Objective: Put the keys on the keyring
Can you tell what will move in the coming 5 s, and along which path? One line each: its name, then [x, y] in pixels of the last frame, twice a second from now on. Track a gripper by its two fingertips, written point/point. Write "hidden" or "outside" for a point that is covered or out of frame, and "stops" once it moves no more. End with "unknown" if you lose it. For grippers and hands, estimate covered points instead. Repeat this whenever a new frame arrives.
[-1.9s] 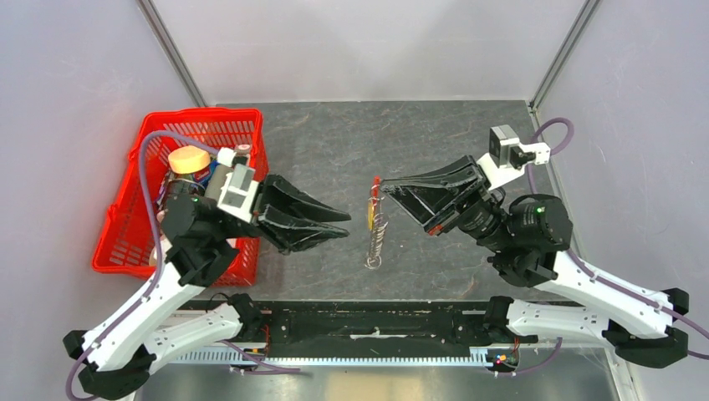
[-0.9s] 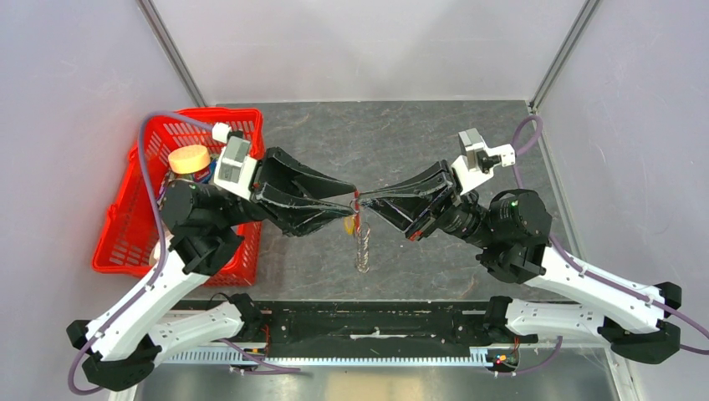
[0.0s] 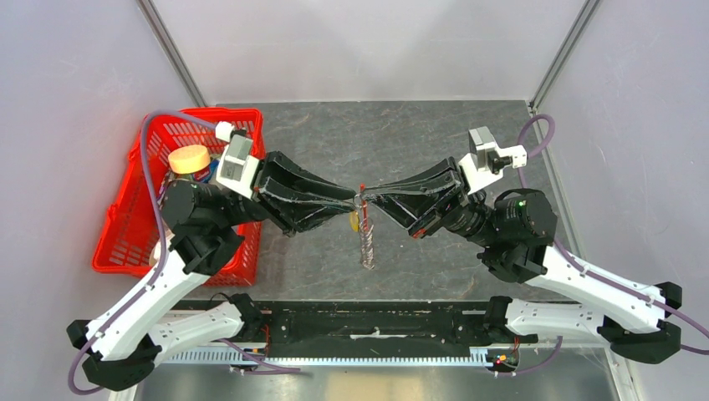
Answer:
metal keyring holder with red handle: [366, 226] [360, 225] [360, 231] [364, 250] [368, 270] [369, 274] [367, 279] [367, 278] [369, 277] [369, 275] [369, 268]
key with yellow tag: [354, 219] [352, 216] [353, 221] [353, 243] [356, 267] [357, 273] [357, 274] [356, 274] [359, 270] [363, 264] [363, 260]
robot's left gripper: [354, 194]/[352, 204] [355, 199]/[355, 199] [355, 203]/[355, 203] [363, 233]/[363, 233] [364, 258]/[364, 258] [364, 263]/[364, 263] [364, 263]/[364, 263] [363, 264]/[363, 264] [359, 262]/[356, 269] [358, 250]/[356, 259] [362, 247]/[359, 254]
robot's right gripper: [363, 190]/[363, 190] [359, 188]/[359, 188] [372, 203]/[373, 184] [409, 226]/[410, 196] [379, 266]/[381, 249] [375, 267]/[376, 253] [367, 264]/[368, 257] [365, 260]/[365, 260] [367, 255]/[367, 255] [370, 250]/[370, 250] [369, 245]/[369, 245]

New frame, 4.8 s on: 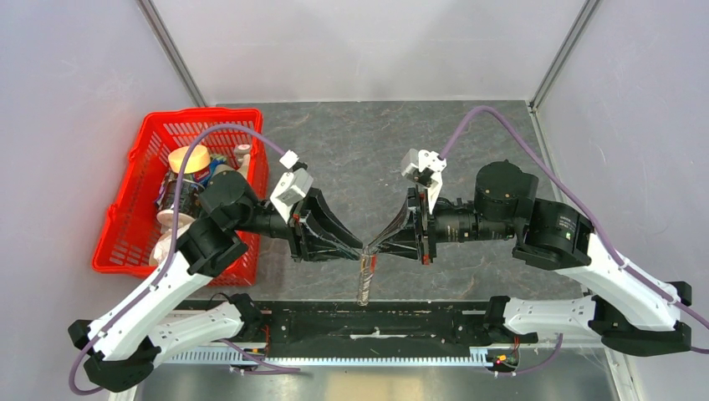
metal keyring holder with red handle: [368, 273] [369, 265] [368, 262] [368, 252] [369, 242] [372, 230] [371, 224] [366, 214] [394, 215] [391, 245] [392, 247]
key with yellow tag: [362, 261] [362, 259] [359, 253] [355, 243] [356, 231] [358, 216] [358, 208] [353, 201] [378, 210] [385, 242] [375, 246]
robot's left gripper: [361, 246]/[359, 254] [361, 250]/[361, 250] [358, 248]/[358, 248] [358, 235]/[358, 235] [356, 223]/[356, 223] [359, 210]/[359, 210] [359, 207]/[359, 207] [356, 195]/[353, 230] [344, 201]/[351, 229] [341, 205]/[349, 231] [335, 209]/[344, 235]
robot's right gripper: [369, 246]/[369, 246] [368, 243]/[368, 243] [365, 235]/[365, 235] [358, 216]/[358, 216] [360, 204]/[360, 204] [361, 188]/[361, 188] [360, 189]/[360, 189] [368, 179]/[368, 179] [387, 192]/[387, 192] [396, 233]/[396, 233] [380, 237]/[380, 237]

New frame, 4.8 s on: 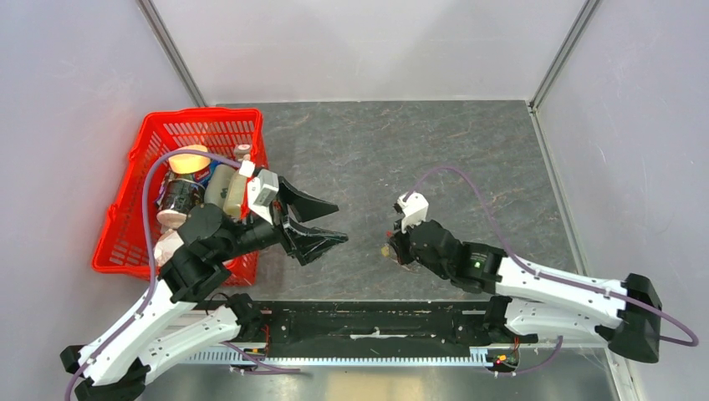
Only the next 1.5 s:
metal keyring holder with red handle: [397, 246] [386, 249] [377, 246] [376, 244]
key with yellow tag: [385, 250] [358, 240] [348, 237] [349, 237]
robot's right gripper: [389, 238]/[389, 238] [362, 227]/[362, 227] [352, 214]/[370, 209] [386, 182]/[419, 181]

